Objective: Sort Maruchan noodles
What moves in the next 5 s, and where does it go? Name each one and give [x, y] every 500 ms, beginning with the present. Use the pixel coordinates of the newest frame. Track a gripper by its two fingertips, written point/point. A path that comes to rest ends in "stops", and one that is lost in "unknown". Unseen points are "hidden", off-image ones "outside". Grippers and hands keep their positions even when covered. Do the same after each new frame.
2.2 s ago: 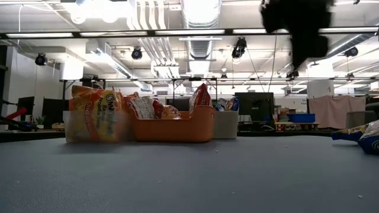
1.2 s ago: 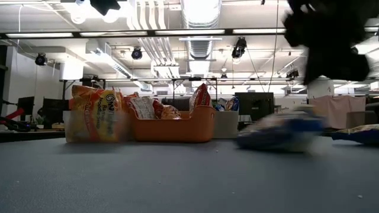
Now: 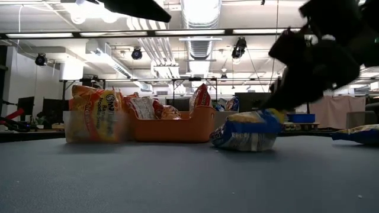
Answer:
blue ramen packet: [248, 131] [254, 133] [260, 136] [262, 136] [262, 136] [261, 135] [255, 131] [254, 131] stops
robot's left gripper: [169, 20]/[169, 20] [178, 34]/[178, 34] [208, 67]/[209, 68] [221, 90]/[222, 91] [228, 111]/[229, 112] [221, 132]/[222, 134] [218, 138]/[219, 140] stops
robot's right gripper: [257, 112]/[256, 112] [257, 116]/[256, 116] [295, 92]/[296, 94] [298, 108]/[304, 119] [280, 120]/[290, 137] [267, 125]/[278, 142] [253, 120]/[263, 140] [247, 123]/[254, 143] [233, 121]/[240, 138] [230, 121]/[237, 137] [228, 118]/[236, 135]

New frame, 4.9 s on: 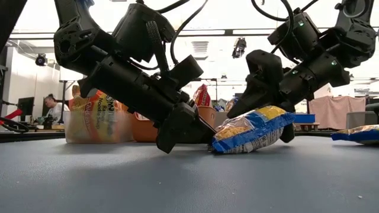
blue ramen packet: [252, 130] [252, 130] [253, 130] [255, 119] [238, 82] [218, 57] [216, 104] [239, 119] [263, 133] [248, 134] [242, 135]
red ramen packet: [200, 106] [200, 106] [200, 106] [200, 106] [200, 106] [199, 107] [192, 109] stops
robot's left gripper: [217, 140]/[218, 142] [217, 140]/[218, 142] [217, 138]/[218, 140] [208, 110]/[208, 111] [183, 37]/[183, 37] [161, 6]/[161, 6] [152, 9]/[152, 9] [141, 10]/[141, 10] [144, 11]/[144, 11] [144, 8]/[144, 8] [147, 14]/[147, 13]
robot's right gripper: [229, 119]/[237, 135] [229, 119]/[237, 135] [231, 122]/[235, 130] [232, 105]/[235, 113] [230, 63]/[230, 72] [204, 26]/[206, 34] [200, 41]/[204, 44] [203, 67]/[208, 69] [257, 110]/[262, 110] [257, 129]/[262, 130] [257, 96]/[258, 103]

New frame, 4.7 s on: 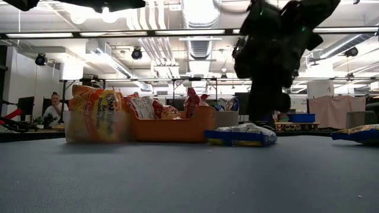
blue ramen packet: [242, 135] [242, 135] [242, 135] [241, 135] [240, 135] [226, 137] [219, 137] [219, 137] [219, 137] [221, 134] [218, 129]
robot's left gripper: [144, 5]/[144, 5] [150, 24]/[149, 22] [172, 53]/[171, 52] [179, 65]/[179, 64] [179, 65]/[179, 64] [180, 62]/[180, 62] [183, 84]/[183, 83] [189, 115]/[189, 115] [187, 133]/[187, 134] [184, 143]/[184, 144] [183, 145]/[183, 146]
robot's right gripper: [249, 117]/[251, 122] [250, 107]/[252, 109] [258, 126]/[261, 125] [256, 130]/[257, 131] [257, 124]/[257, 124] [244, 145]/[245, 145] [249, 132]/[249, 132] [251, 122]/[255, 127] [235, 117]/[246, 130] [231, 123]/[245, 139] [206, 112]/[216, 138]

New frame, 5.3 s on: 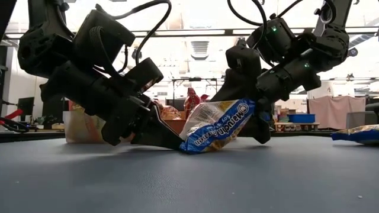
blue ramen packet: [217, 125] [216, 105] [215, 85] [214, 64] [208, 31] [203, 59] [210, 82] [215, 98] [214, 102] [214, 108] [216, 111]
robot's left gripper: [183, 145]/[183, 146] [183, 139]/[183, 140] [169, 119]/[169, 120] [159, 42]/[158, 41] outside outside outside stops
robot's right gripper: [206, 111]/[215, 134] [208, 118]/[212, 128] [208, 89]/[209, 95] [210, 46]/[210, 52] [204, 18]/[205, 21] [200, 53]/[198, 50] [210, 90]/[210, 90] [210, 91]/[210, 91] [213, 97]/[212, 97] [208, 103]/[203, 101] [206, 79]/[201, 75]

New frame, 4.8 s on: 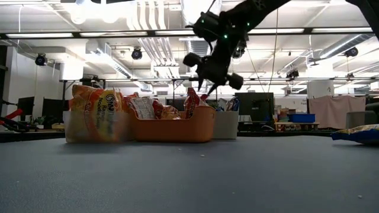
blue ramen packet: [367, 134] [367, 134] [367, 134] [367, 134] [367, 134] [369, 135] [344, 135] [281, 135] [227, 134] [195, 134] [195, 134]
robot's left gripper: outside outside outside outside outside outside outside outside outside [157, 78]/[156, 77] [144, 136]/[143, 138]
robot's right gripper: [206, 95]/[199, 91] [222, 61]/[223, 57] [270, 78]/[272, 80] [351, 113]/[354, 113] [359, 131]/[366, 126] [369, 145]/[371, 139] [338, 140]/[338, 140] [203, 85]/[203, 85] [256, 114]/[256, 114] [261, 124]/[261, 124] [232, 50]/[232, 50]

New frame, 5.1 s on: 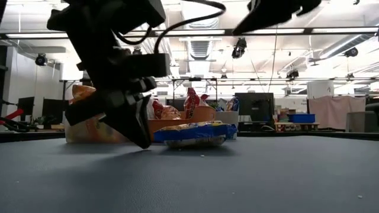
blue ramen packet: [195, 134] [203, 135] [211, 135] [219, 135] [235, 135] [236, 135] [236, 135] [234, 130] [231, 124] [229, 109] [226, 64]
robot's left gripper: [147, 142]/[146, 144] [210, 113]/[210, 115] [202, 110]/[202, 112] [196, 112]/[195, 114] [215, 115]/[215, 116] [209, 111]/[209, 113] [201, 125]/[201, 127] [198, 135]/[197, 137] [198, 135]/[198, 137] [196, 119]/[196, 120] [173, 46]/[172, 47]
robot's right gripper: [233, 37]/[233, 37] [245, 31]/[245, 31] [245, 31]/[245, 31] [245, 31]/[245, 31] [244, 32]/[244, 32] [251, 50]/[252, 52] [263, 109]/[277, 120] [237, 115]/[254, 133] [218, 109]/[230, 129] [222, 106]/[226, 114] [221, 58]/[224, 68]

